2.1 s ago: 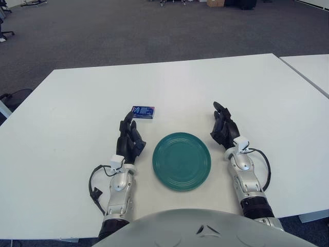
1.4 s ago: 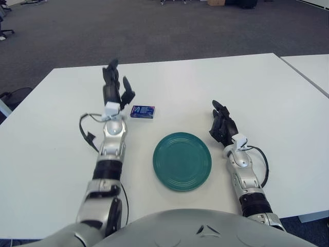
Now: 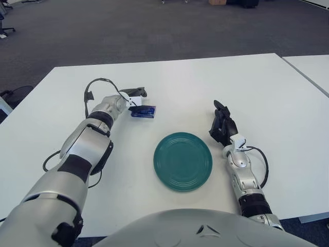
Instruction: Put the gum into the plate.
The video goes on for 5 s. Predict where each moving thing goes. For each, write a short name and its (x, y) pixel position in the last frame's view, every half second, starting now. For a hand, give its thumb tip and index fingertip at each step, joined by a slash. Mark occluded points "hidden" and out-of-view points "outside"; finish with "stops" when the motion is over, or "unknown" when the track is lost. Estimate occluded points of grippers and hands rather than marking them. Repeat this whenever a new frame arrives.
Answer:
left robot hand: (146, 108)/(146, 96) (140, 118)/(148, 102) (139, 118)/(147, 103) (139, 119)/(146, 104) (138, 119)/(145, 104) (138, 118)/(145, 104) (137, 118)/(145, 104) (137, 118)/(146, 104) (137, 118)/(146, 102) (137, 118)/(147, 98) (137, 118)/(147, 96)

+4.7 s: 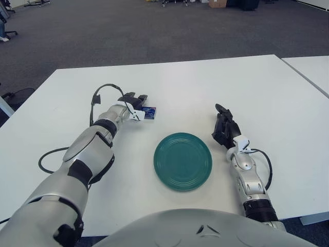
blue gum pack: (144, 113) (144, 113) (146, 114) (147, 114) (148, 114) (149, 114) (151, 116) (154, 118) stops
left robot hand: (137, 118)/(147, 96) (138, 118)/(147, 95) (139, 118)/(149, 96) (140, 118)/(151, 97) (141, 118)/(152, 97) (142, 119)/(153, 98) (147, 119)/(158, 99) (154, 120)/(162, 100) (158, 125)/(163, 103) (157, 128)/(162, 107) (157, 129)/(162, 108)

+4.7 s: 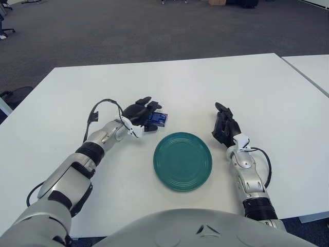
blue gum pack: (155, 119) (155, 119) (155, 119) (154, 118) (153, 115) (152, 108) (151, 99) (157, 110) (167, 135) (173, 151) (177, 152)
left robot hand: (157, 129)/(161, 108) (157, 129)/(162, 109) (157, 130)/(163, 110) (157, 128)/(163, 110) (158, 125)/(163, 109) (158, 119)/(163, 102) (158, 110)/(165, 91) (161, 122)/(172, 104) (167, 147)/(184, 132) (170, 163)/(190, 151) (173, 163)/(193, 151)

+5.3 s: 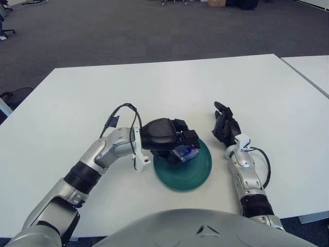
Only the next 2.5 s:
blue gum pack: (182, 151) (188, 165) stops
left robot hand: (178, 163)/(199, 148) (180, 162)/(202, 143) (179, 161)/(204, 140) (172, 126)/(186, 96) (150, 113)/(149, 101) (145, 120)/(139, 104)

